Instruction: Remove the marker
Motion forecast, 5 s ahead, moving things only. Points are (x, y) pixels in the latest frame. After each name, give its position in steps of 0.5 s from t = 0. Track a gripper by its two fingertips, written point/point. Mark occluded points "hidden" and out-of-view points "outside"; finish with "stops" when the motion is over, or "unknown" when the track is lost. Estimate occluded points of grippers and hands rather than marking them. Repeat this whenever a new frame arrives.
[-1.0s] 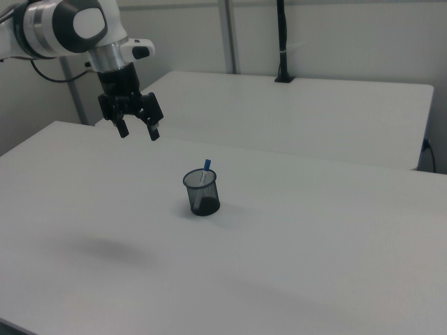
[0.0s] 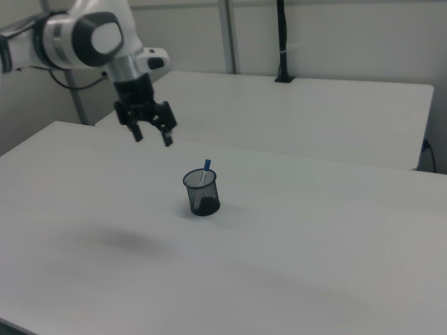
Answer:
blue and white marker: (202, 184) (202, 184) (202, 184) (201, 184) (201, 184) (196, 181) (185, 172) (175, 163) (163, 175) (153, 196) (158, 201)
gripper: (169, 145)/(141, 141) (199, 156)/(173, 151) (209, 165)/(192, 159) (210, 165)/(196, 160) (211, 169)/(203, 166) (210, 165)/(206, 164) (210, 142)/(206, 141) (194, 133)/(190, 132) (165, 160)/(160, 159) (163, 177)/(159, 176) (166, 167)/(154, 164)

